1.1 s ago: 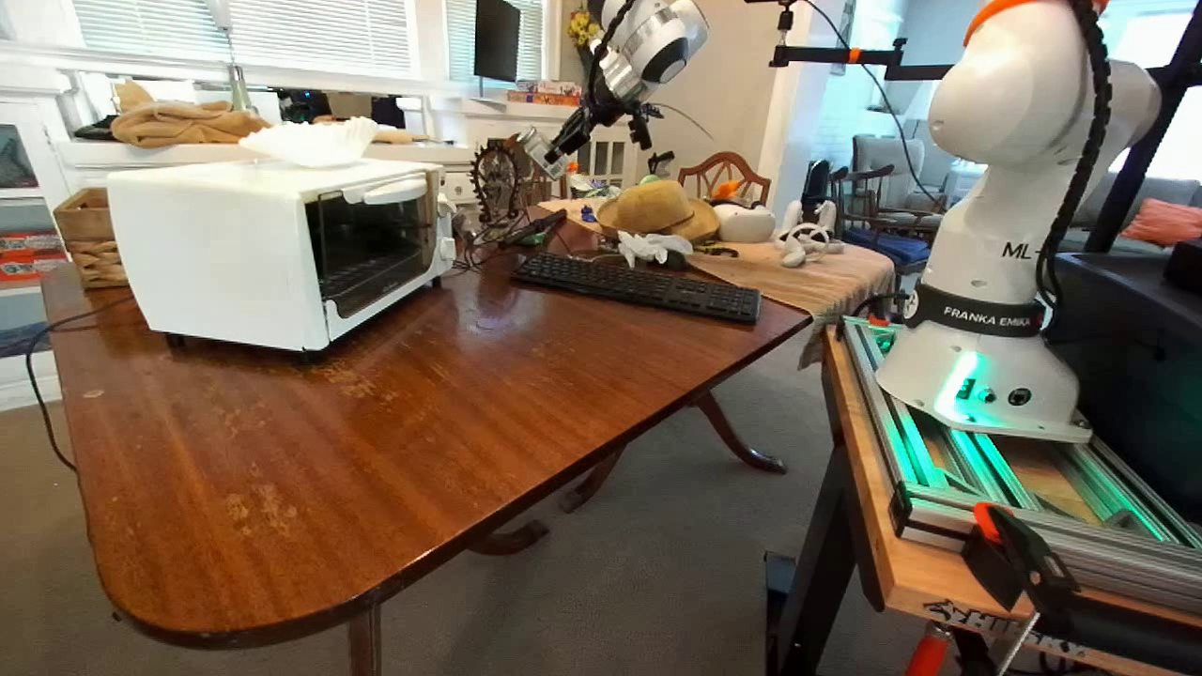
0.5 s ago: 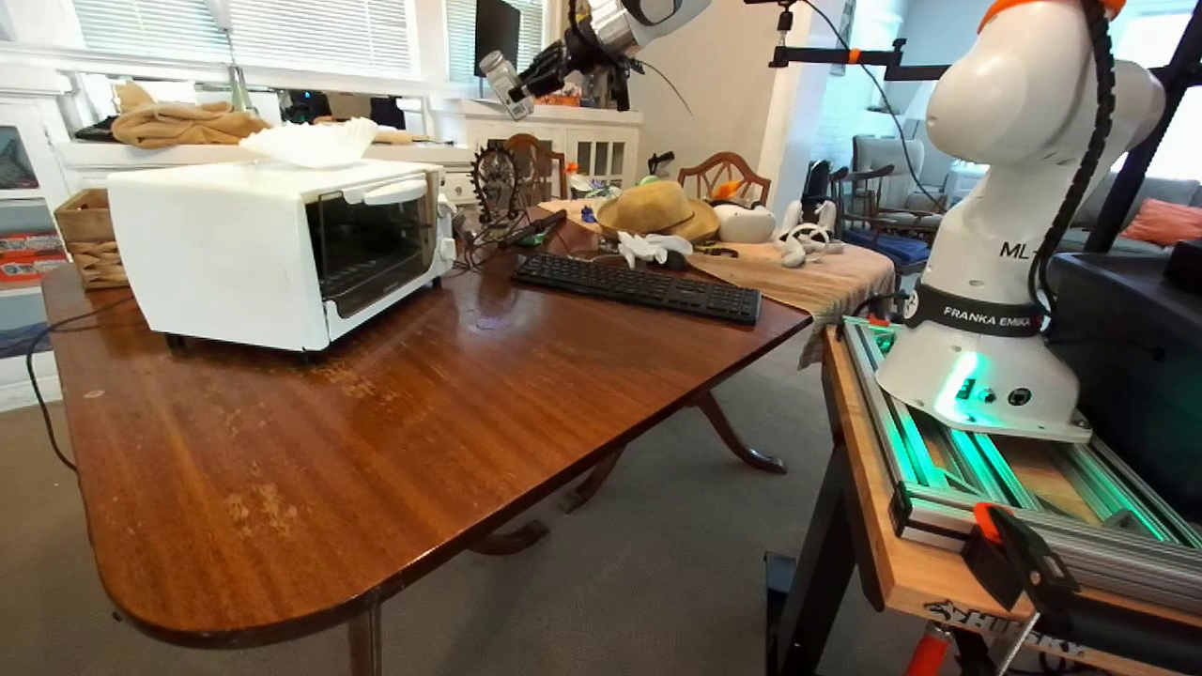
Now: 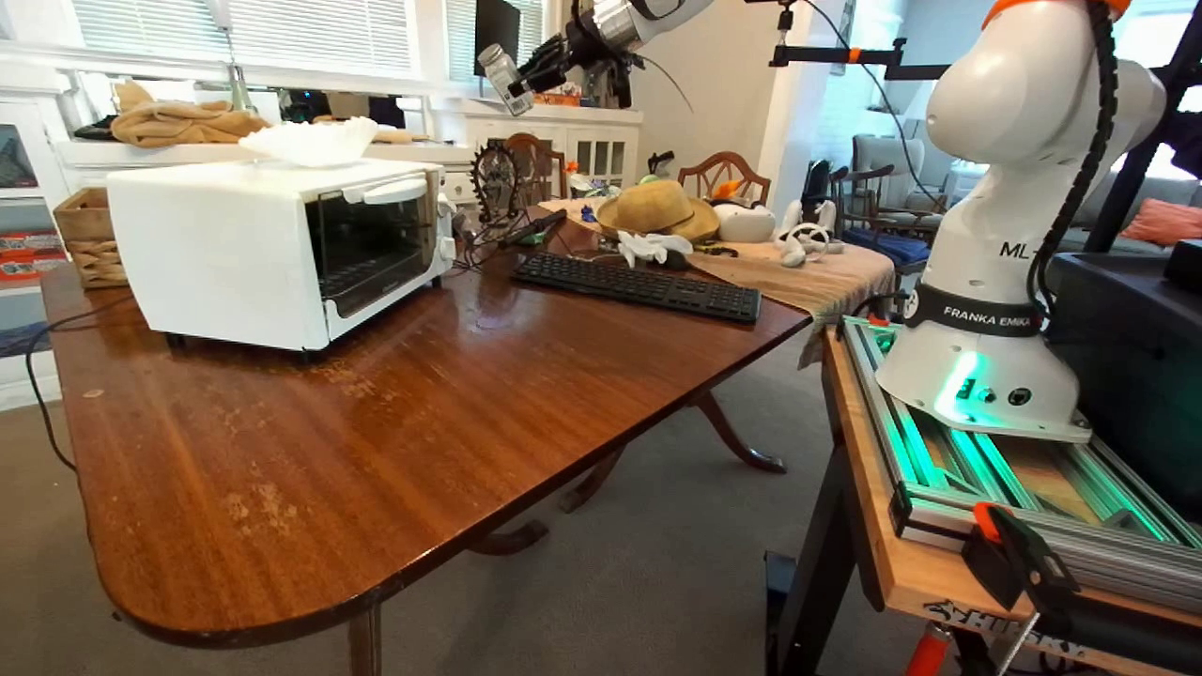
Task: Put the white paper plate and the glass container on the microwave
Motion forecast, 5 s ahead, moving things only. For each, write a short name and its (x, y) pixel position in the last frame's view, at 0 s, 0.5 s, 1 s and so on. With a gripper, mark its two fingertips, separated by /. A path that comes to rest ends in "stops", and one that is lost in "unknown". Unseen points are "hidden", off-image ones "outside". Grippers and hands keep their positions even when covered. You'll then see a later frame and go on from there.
clear glass container: (505, 79) (446, 40) (392, 6) (373, 8) (362, 14) (397, 52) (416, 84) (423, 100) (420, 104) (418, 108) (407, 110)
gripper: (513, 81)/(511, 94) (454, 46)/(455, 62) outside/(392, 16) outside/(361, 2) (357, 12)/(367, 22) (403, 69)/(410, 74) (410, 82)/(417, 87) (437, 124)/(443, 128) (425, 115)/(433, 120) (417, 118)/(424, 123) (413, 119)/(420, 124)

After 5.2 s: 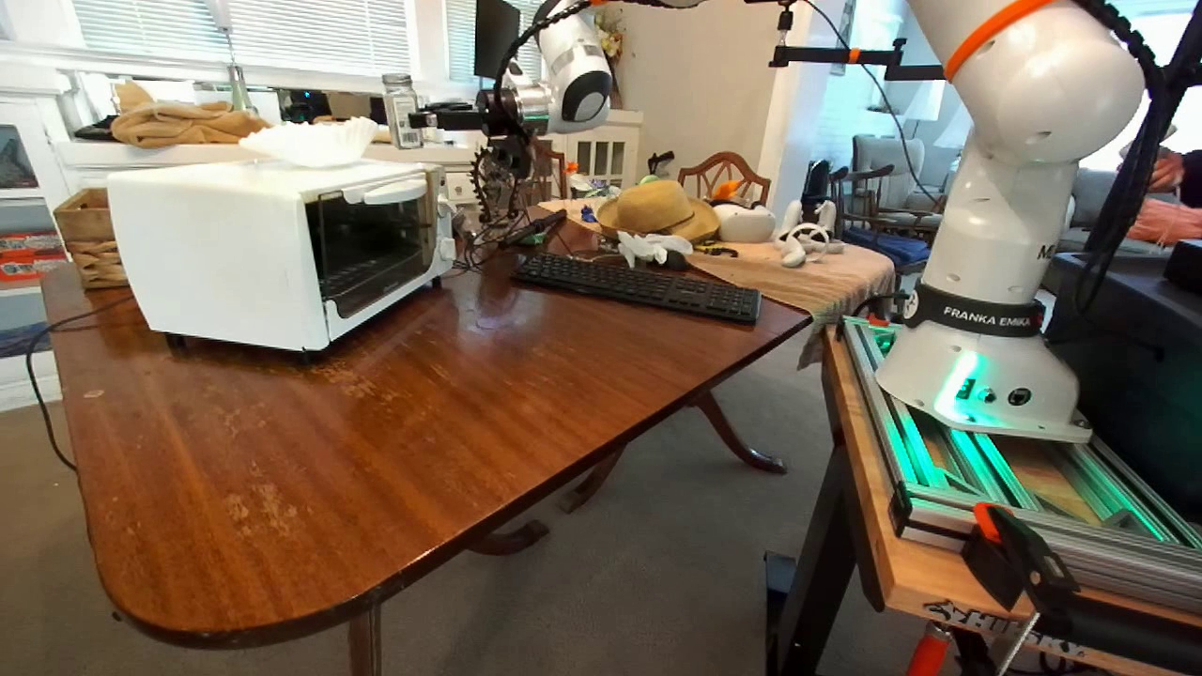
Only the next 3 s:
clear glass container: (402, 111) (382, 115) (363, 116) stops
gripper: (403, 119)/(410, 124) (382, 127)/(388, 129) (365, 128)/(372, 128) (361, 134)/(367, 132) (366, 135)/(375, 132) (380, 140)/(393, 138) (446, 153)/(466, 154)

